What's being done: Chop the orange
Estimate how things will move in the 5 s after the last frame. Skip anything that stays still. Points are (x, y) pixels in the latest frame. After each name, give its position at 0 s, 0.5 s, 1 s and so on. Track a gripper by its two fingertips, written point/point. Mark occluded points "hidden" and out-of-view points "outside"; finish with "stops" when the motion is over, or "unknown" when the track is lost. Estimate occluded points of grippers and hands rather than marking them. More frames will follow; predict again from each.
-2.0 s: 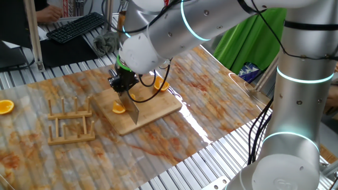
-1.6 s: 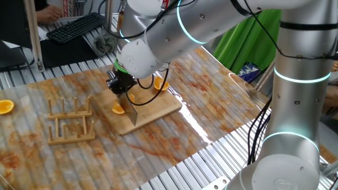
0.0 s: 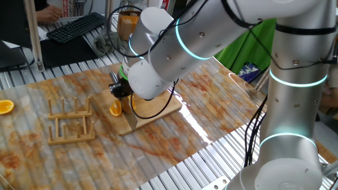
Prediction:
steel cleaver: (127, 110) (128, 108) (129, 102) (130, 97) (132, 94) (134, 93) (135, 93) (135, 93) (135, 94) stops
gripper: (118, 98)/(119, 97) (119, 96)/(120, 96) (121, 93)/(121, 93) (121, 89)/(122, 89) (124, 85)/(124, 85) (125, 85)/(125, 85) (126, 85)/(126, 84) (126, 85)/(126, 85) (126, 86)/(126, 86) stops

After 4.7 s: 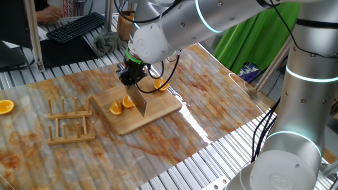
steel cleaver: (135, 96) (135, 97) (135, 98) (135, 99) (135, 100) (135, 101) stops
gripper: (127, 87)/(127, 87) (126, 88)/(127, 88) (126, 89)/(126, 89) (126, 90)/(126, 90) (126, 91)/(126, 91) (127, 92)/(127, 92) (127, 92)/(127, 92) (127, 92)/(127, 92) (124, 92)/(125, 92) (125, 92)/(125, 92) (125, 96)/(125, 96)

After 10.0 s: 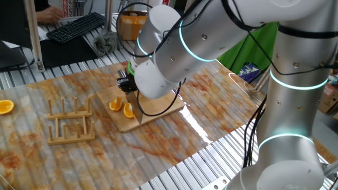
steel cleaver: (134, 103) (133, 103) (133, 104) (133, 104) (134, 105) (133, 107) (133, 109) (133, 112) (133, 112) (134, 111) (133, 108)
gripper: (126, 91)/(126, 91) (125, 91)/(125, 91) (125, 91)/(126, 91) (126, 92)/(126, 92) (126, 94)/(126, 94) (127, 95)/(127, 95) (126, 99)/(126, 99) (127, 99)/(127, 99) (126, 99)/(127, 99) (128, 98)/(128, 98) (125, 95)/(126, 95)

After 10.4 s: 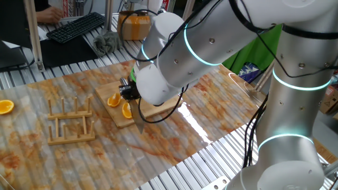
steel cleaver: (135, 111) (135, 112) (134, 112) (134, 112) (133, 108) (133, 105) (133, 102) (133, 97) (135, 94) (137, 91) (139, 88)
gripper: (128, 99)/(128, 99) (127, 99)/(127, 99) (128, 98)/(128, 98) (127, 98)/(127, 98) (126, 97)/(126, 97) (126, 93)/(126, 93) (125, 89)/(125, 89) (125, 86)/(125, 86) (125, 82)/(126, 82) (127, 80)/(127, 80) (129, 79)/(129, 79)

